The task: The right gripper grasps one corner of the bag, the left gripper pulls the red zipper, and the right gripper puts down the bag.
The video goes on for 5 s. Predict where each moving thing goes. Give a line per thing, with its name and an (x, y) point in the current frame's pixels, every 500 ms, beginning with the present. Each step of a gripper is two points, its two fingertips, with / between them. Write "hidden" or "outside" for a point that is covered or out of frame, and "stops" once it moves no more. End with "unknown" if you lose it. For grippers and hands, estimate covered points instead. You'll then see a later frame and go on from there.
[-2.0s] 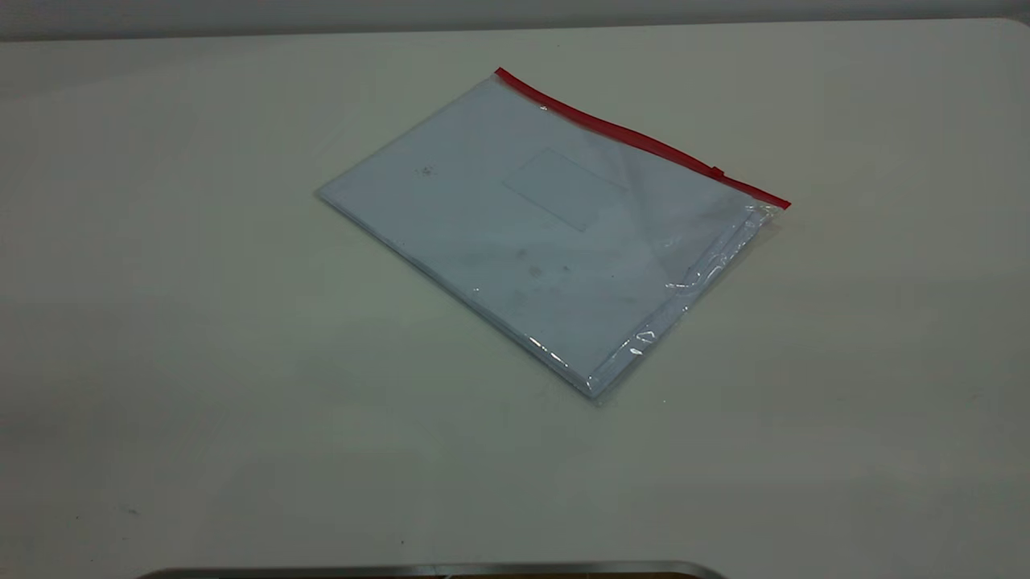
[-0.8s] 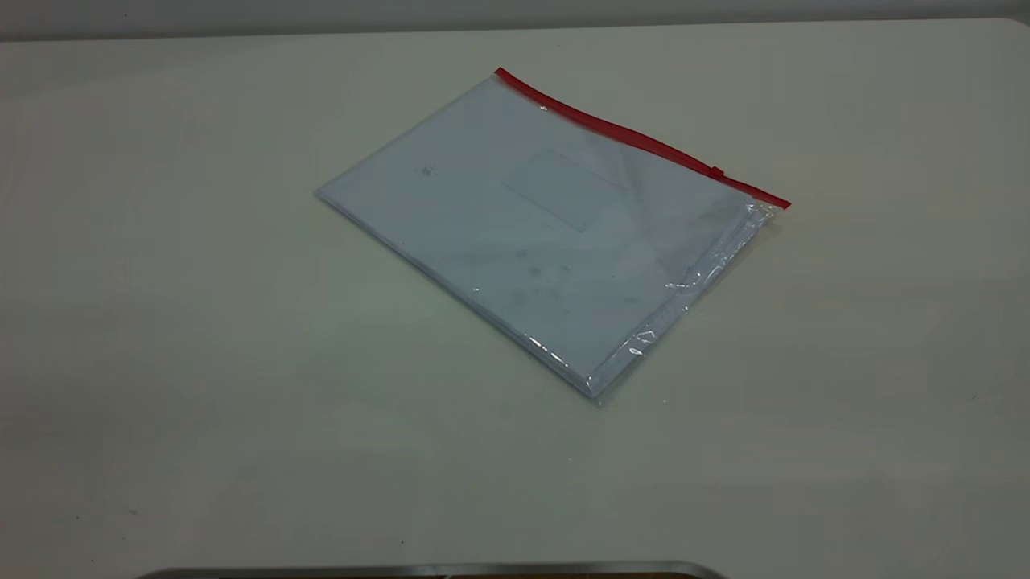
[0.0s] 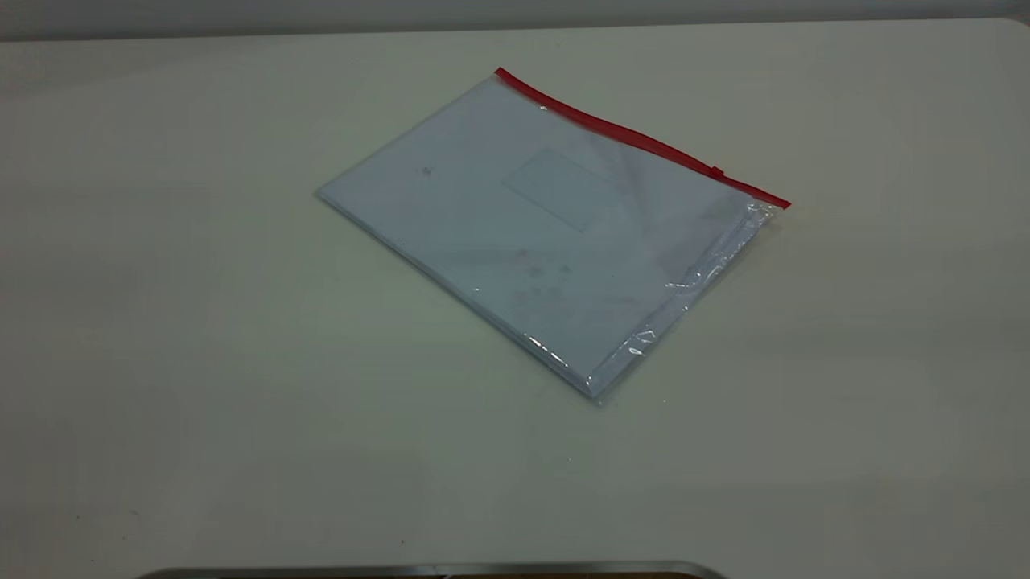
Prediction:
clear plastic bag with red zipper: (550, 224) (550, 224) (550, 224) (550, 224) (550, 224) (550, 223) (549, 223) (547, 222) (552, 215) (546, 213) (495, 241)
robot's left gripper: outside outside outside outside outside outside outside outside outside (322, 28)/(359, 48) (438, 10)/(460, 31)
robot's right gripper: outside outside outside (790, 63)/(834, 97) (732, 168)/(774, 197) (745, 209)/(782, 237) (742, 222)/(777, 247) (708, 203)/(735, 231) (708, 207)/(709, 209) (701, 171)/(701, 171) (615, 208)/(615, 207)

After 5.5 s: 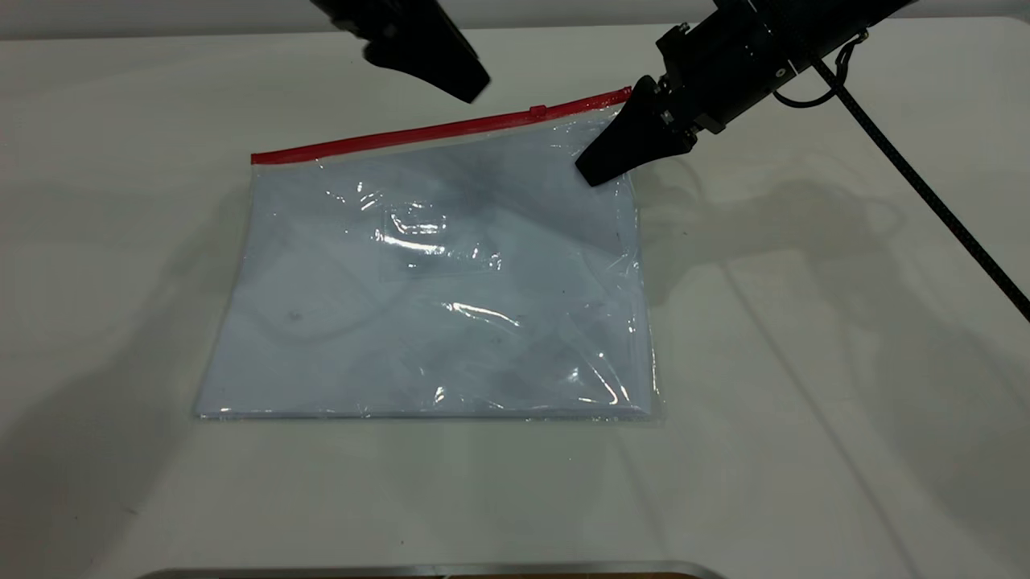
clear plastic bag with red zipper: (441, 270) (441, 270) (441, 270) (441, 270) (443, 267) (468, 258) (528, 242) (572, 231) (590, 227) (605, 251) (608, 263)
robot's left gripper: (471, 65)/(482, 89) (520, 82)/(531, 108) (542, 84)/(552, 111) (545, 99)/(556, 122) (552, 110)/(554, 114) (552, 107)/(553, 110) (510, 101)/(512, 104) (430, 137)/(432, 139) (359, 170)/(361, 173) (342, 172)/(350, 181) (293, 76)/(333, 99)
robot's right gripper: (589, 168)/(590, 168) (588, 168)/(589, 167) (588, 168)/(588, 167) (588, 168)/(588, 167) (589, 166)/(589, 165) (598, 145)/(599, 145) (685, 99)/(686, 100) (717, 92)/(719, 93) (722, 93)/(724, 94) (729, 86)/(745, 93) outside

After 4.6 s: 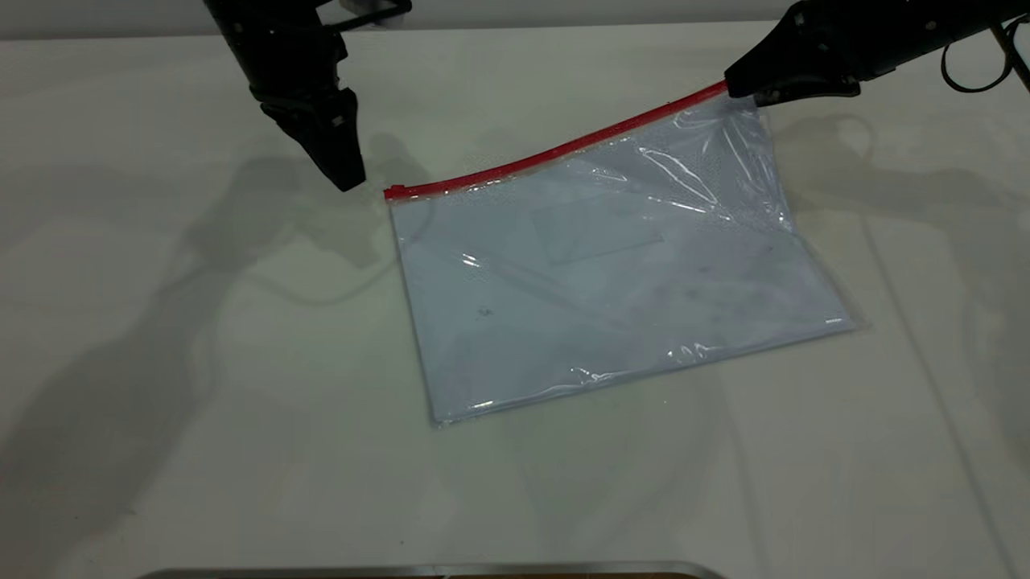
robot's left gripper: (340, 168)/(354, 181) (260, 25)/(304, 50) outside outside outside outside outside outside outside outside outside
robot's right gripper: (729, 83)/(754, 94) outside outside outside outside outside outside outside stops

